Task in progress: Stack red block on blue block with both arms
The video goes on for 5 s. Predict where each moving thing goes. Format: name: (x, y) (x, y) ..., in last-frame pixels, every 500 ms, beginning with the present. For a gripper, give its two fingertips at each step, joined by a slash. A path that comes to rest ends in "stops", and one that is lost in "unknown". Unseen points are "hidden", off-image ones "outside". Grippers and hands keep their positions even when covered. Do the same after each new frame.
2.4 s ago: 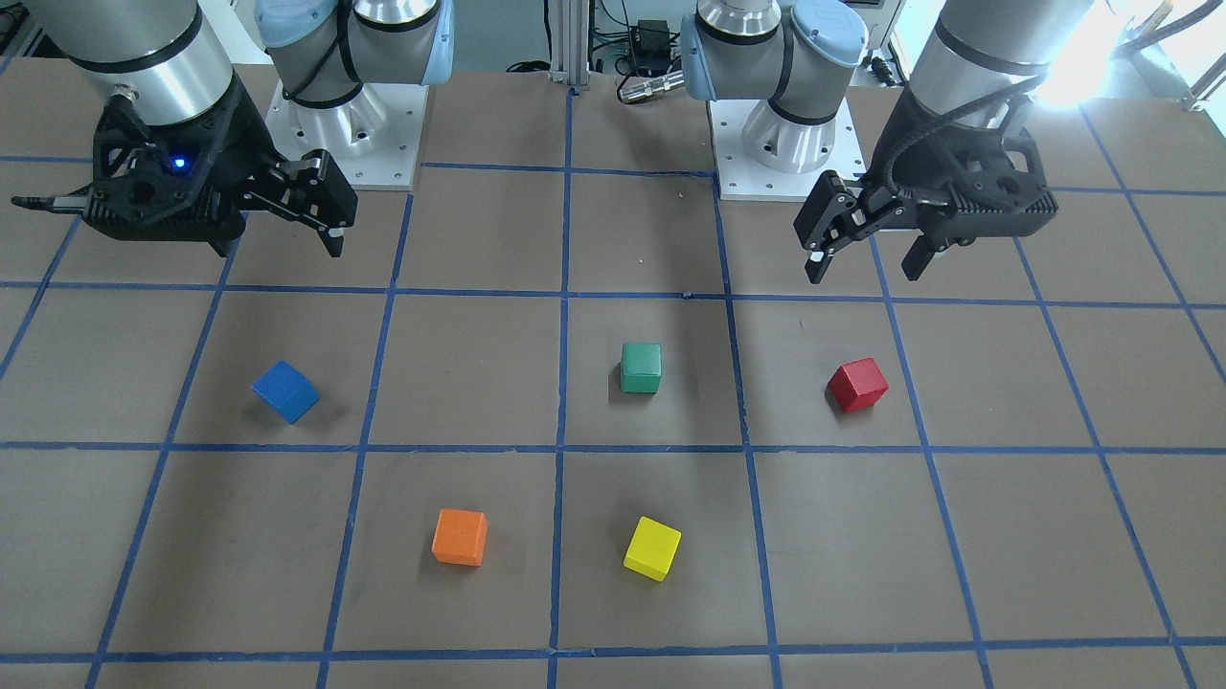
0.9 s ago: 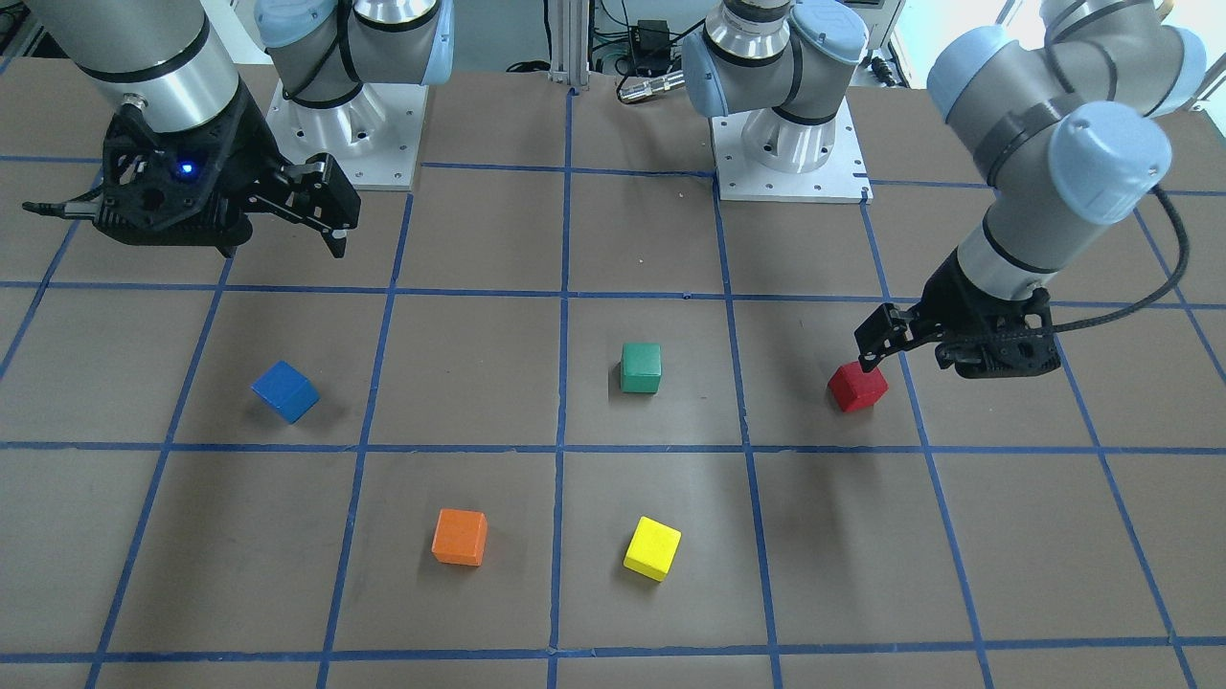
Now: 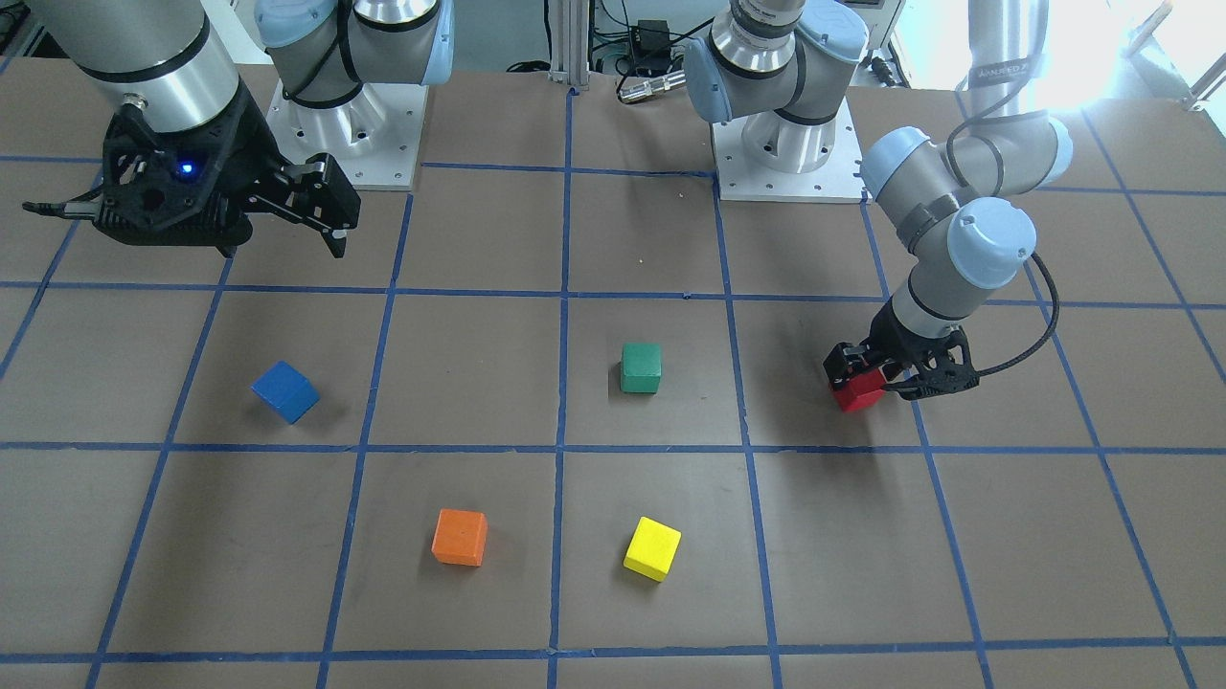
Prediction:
red block: (860, 389) (847, 394) (727, 394) (608, 392) (516, 386) (501, 393) stops
robot's left gripper: (888, 374)/(833, 385) (881, 394)/(847, 400) (796, 413)/(754, 415) (617, 384)/(574, 385) (536, 383)/(495, 383) (524, 391)/(483, 392) (572, 393)/(500, 396) (744, 389)/(667, 400) (897, 307)/(814, 319) (872, 270)/(789, 282) (861, 273)/(778, 284)
robot's right gripper: (338, 250)/(239, 249) (339, 249)/(240, 249) (338, 249)/(239, 248) (338, 249)/(239, 248) (338, 249)/(238, 248) (337, 249)/(238, 248) (339, 249)/(240, 248) (354, 249)/(257, 249) (390, 272)/(299, 271) (458, 310)/(372, 309) (511, 350)/(433, 352)

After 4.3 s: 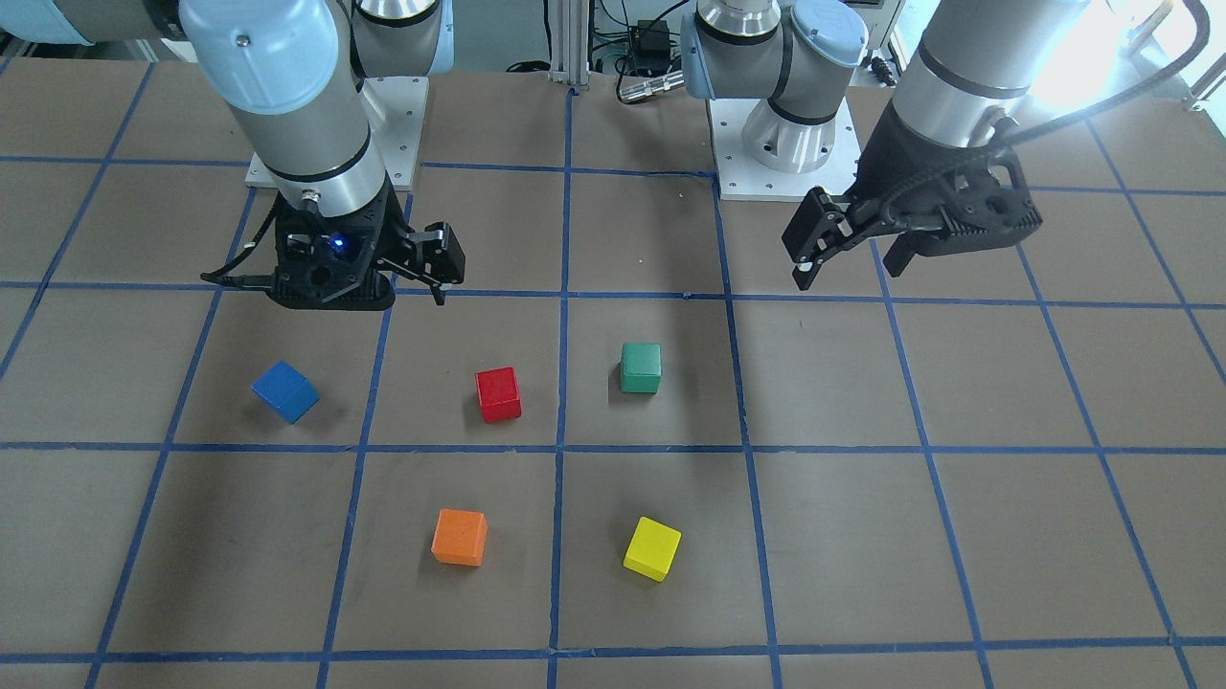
red block: (498, 394) (498, 394) (498, 394) (497, 395) (476, 393) (384, 378) (292, 363) (249, 363) (253, 374) (263, 368) (266, 371)
robot's left gripper: (887, 274)/(804, 286) (862, 272)/(779, 283) stops
robot's right gripper: (435, 296)/(348, 295) (500, 341)/(419, 342) (524, 363)/(451, 366) (525, 378)/(460, 382) (508, 385)/(469, 388) (438, 375)/(394, 378) (275, 348)/(225, 350) (275, 356)/(229, 353) (277, 369)/(236, 357) (286, 363)/(248, 348) (282, 375)/(246, 357)

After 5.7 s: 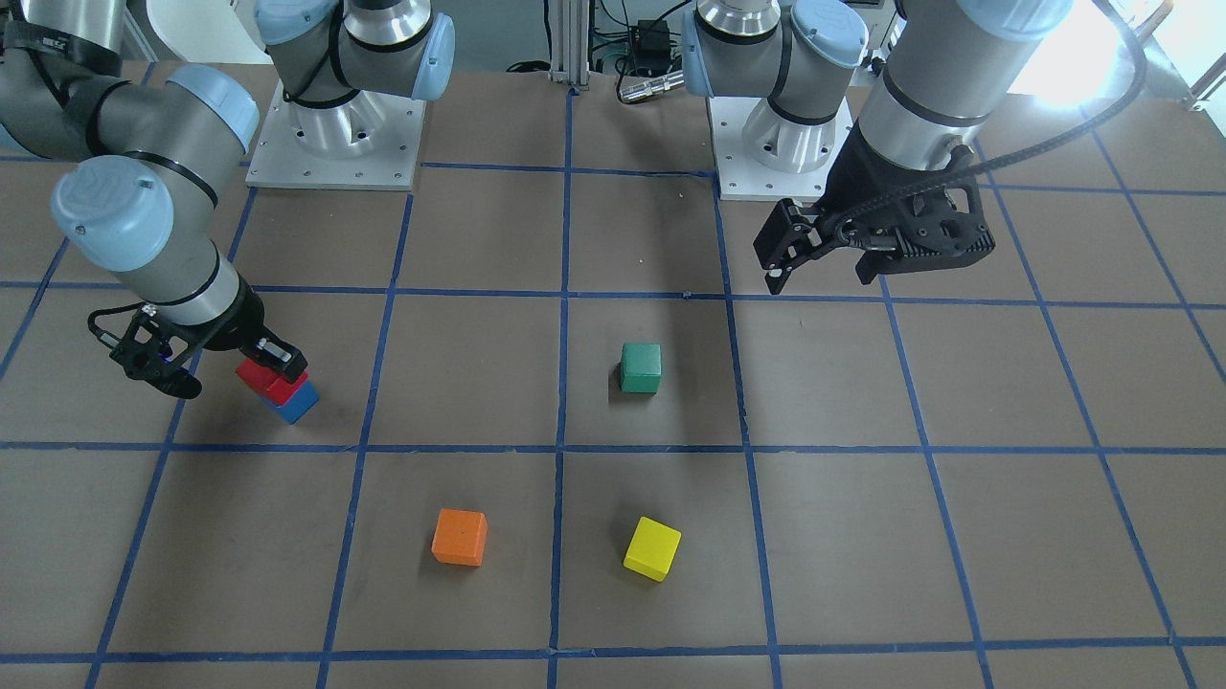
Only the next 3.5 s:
robot's right gripper: (294, 375)/(261, 355) (294, 373)/(261, 353) (289, 381)/(254, 360) (290, 388)/(232, 353) (274, 359)/(194, 334) (364, 297)/(264, 294) (379, 284)/(277, 284) (347, 275)/(243, 272)

